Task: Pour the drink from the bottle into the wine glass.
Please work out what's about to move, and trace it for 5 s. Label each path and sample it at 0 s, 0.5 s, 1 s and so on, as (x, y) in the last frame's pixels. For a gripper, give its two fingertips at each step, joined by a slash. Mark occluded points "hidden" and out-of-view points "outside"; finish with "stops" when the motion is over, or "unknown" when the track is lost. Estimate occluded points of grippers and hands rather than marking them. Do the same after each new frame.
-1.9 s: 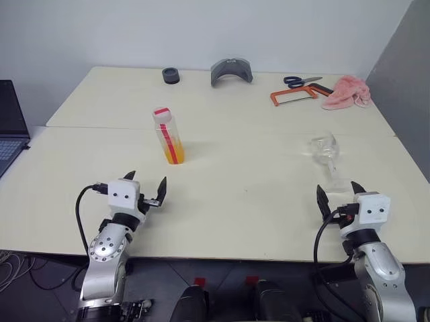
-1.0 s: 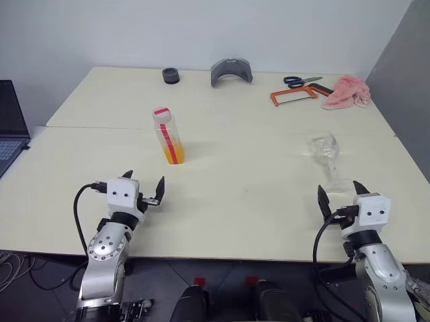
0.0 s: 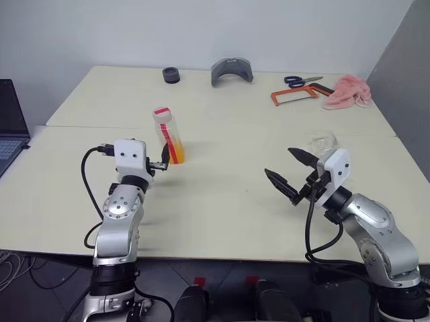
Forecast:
clear bottle with orange drink: (169, 138) (169, 138) (169, 138) (169, 138) (170, 137) (171, 136) (172, 135) (194, 142) (213, 155) (226, 170) (233, 173)
bottle cap with red stripe: (162, 114) (162, 114) (162, 114) (162, 114) (164, 114) (166, 113) (168, 113) (190, 120) (212, 131) (224, 146) (236, 152)
left gripper: (135, 138)/(167, 143) (147, 135)/(178, 140) (152, 127)/(183, 130) (156, 122)/(187, 124) (158, 121)/(186, 123) (160, 120)/(183, 122) (162, 120)/(179, 121) (190, 126)/(205, 131) (219, 136)/(228, 148) (236, 152)/(241, 165) (247, 160)/(249, 174)
right gripper: (265, 168)/(288, 148) (257, 171)/(279, 151) (248, 165)/(268, 143) (242, 168)/(260, 144) (242, 169)/(258, 145) (242, 169)/(259, 145) (243, 169)/(259, 145) (250, 172)/(267, 148) (258, 174)/(277, 149) (251, 168)/(271, 144) (230, 162)/(249, 138)

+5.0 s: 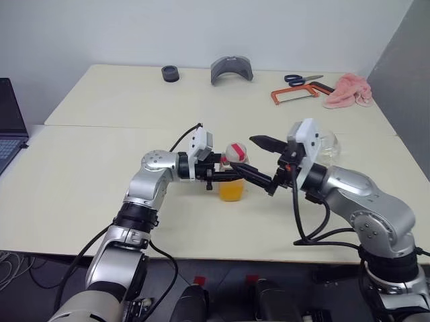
clear bottle with orange drink: (233, 173) (233, 173) (234, 173) (235, 173) (242, 170) (247, 167) (246, 166) (243, 175) (240, 172) (243, 168) (247, 165)
bottle cap with red stripe: (236, 152) (236, 153) (236, 153) (238, 154) (244, 149) (249, 145) (248, 145) (245, 156) (242, 153) (246, 149) (250, 146)
left gripper: (247, 160)/(249, 174) (247, 160)/(250, 175) (247, 160)/(250, 175) (248, 161)/(251, 175) (254, 155)/(258, 170) (259, 152)/(264, 166) (258, 152)/(263, 166) (257, 164)/(259, 179) (251, 161)/(255, 175) (254, 156)/(259, 170) (259, 152)/(264, 165)
right gripper: (230, 162)/(249, 138) (228, 161)/(243, 140) (226, 160)/(237, 142) (227, 162)/(234, 143) (230, 158)/(247, 138) (233, 149)/(257, 132) (233, 145)/(250, 133) (233, 164)/(237, 146) (245, 167)/(258, 141) (244, 158)/(263, 136) (238, 146)/(262, 132)

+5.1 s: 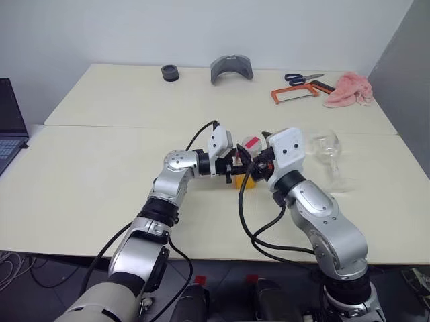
clear bottle with orange drink: (248, 164) (246, 167) (245, 171) (237, 172) (237, 171) stops
bottle cap with red stripe: (251, 146) (245, 149) (246, 152) (238, 151) (238, 150) stops
left gripper: (260, 151)/(265, 164) (259, 157)/(262, 172) (260, 162)/(261, 177) (249, 160)/(252, 174) (249, 158)/(253, 172) stops
right gripper: (237, 144)/(262, 131) (229, 154)/(242, 137) (234, 160)/(239, 142) (235, 159)/(250, 131) (228, 155)/(249, 128) (239, 151)/(260, 126) (233, 158)/(255, 131) (225, 152)/(247, 125) (231, 153)/(253, 128) stops

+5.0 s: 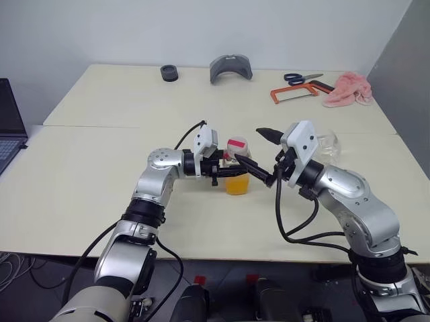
bottle cap with red stripe: (237, 147) (237, 147) (236, 147) (237, 147) (237, 148) (237, 148) (238, 149) (238, 149) (238, 148) (263, 147) (309, 180)
right gripper: (234, 154)/(255, 129) (235, 154)/(256, 129) (238, 153)/(259, 129) (240, 156)/(261, 132) (243, 162)/(262, 137) (243, 161)/(261, 133) (229, 157)/(247, 131) (226, 154)/(239, 136) (226, 152)/(236, 136) (250, 149)/(266, 137) (291, 177)/(313, 169)

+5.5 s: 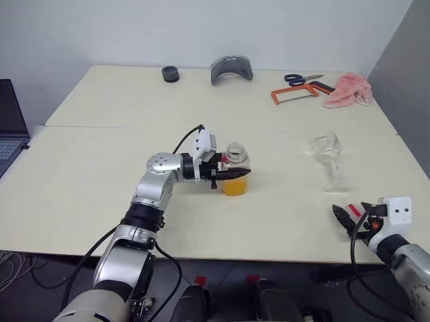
clear bottle with orange drink: (236, 170) (181, 137) (139, 127) (138, 127) (136, 127) (134, 128) stops
clear wine glass: (328, 161) (328, 161) (333, 162) (331, 161) (330, 161) (329, 161) (329, 161) (327, 160) (327, 160) (327, 160) (314, 140)
left gripper: (247, 156)/(251, 170) (178, 122)/(192, 128) (130, 113)/(146, 113) (129, 121)/(151, 121) (128, 129)/(156, 130) (126, 138)/(159, 140) (121, 156)/(154, 158) (210, 156)/(227, 176) (248, 170)/(253, 201) (251, 167)/(256, 200) (242, 159)/(250, 189)
right gripper: (333, 205)/(361, 202) (258, 172)/(279, 154) (200, 171)/(216, 146) (196, 173)/(213, 148) (192, 175)/(209, 150) (195, 179)/(212, 155) (211, 181)/(228, 159) (303, 141)/(326, 131) (320, 158)/(335, 151) (325, 174)/(331, 169) (309, 155)/(314, 151)

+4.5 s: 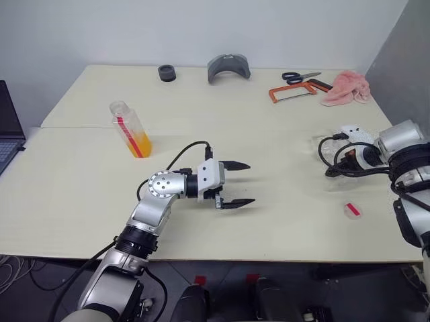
clear bottle with orange drink: (131, 129) (131, 129) (131, 129) (134, 130) (138, 131) (140, 132) (129, 135) (136, 132) (132, 133) stops
clear wine glass: (327, 160) (314, 140) (301, 121) (301, 132) (303, 148) (306, 152) (287, 147) (225, 144) (223, 146) stops
left gripper: (251, 167)/(256, 200) (242, 159)/(250, 189) (233, 152)/(244, 180) (230, 153)/(241, 181) (228, 156)/(238, 184) (228, 157)/(238, 185) (208, 146)/(223, 170) (171, 144)/(193, 163) (167, 141)/(191, 159) stops
right gripper: (325, 174)/(331, 169) (309, 155)/(314, 151) (295, 139)/(299, 136) (293, 150)/(298, 147) (294, 166)/(298, 162) (294, 169)/(299, 166) (274, 161)/(278, 159) (218, 160)/(222, 156) (211, 162)/(224, 152) (206, 164)/(225, 146) (210, 164)/(229, 147)

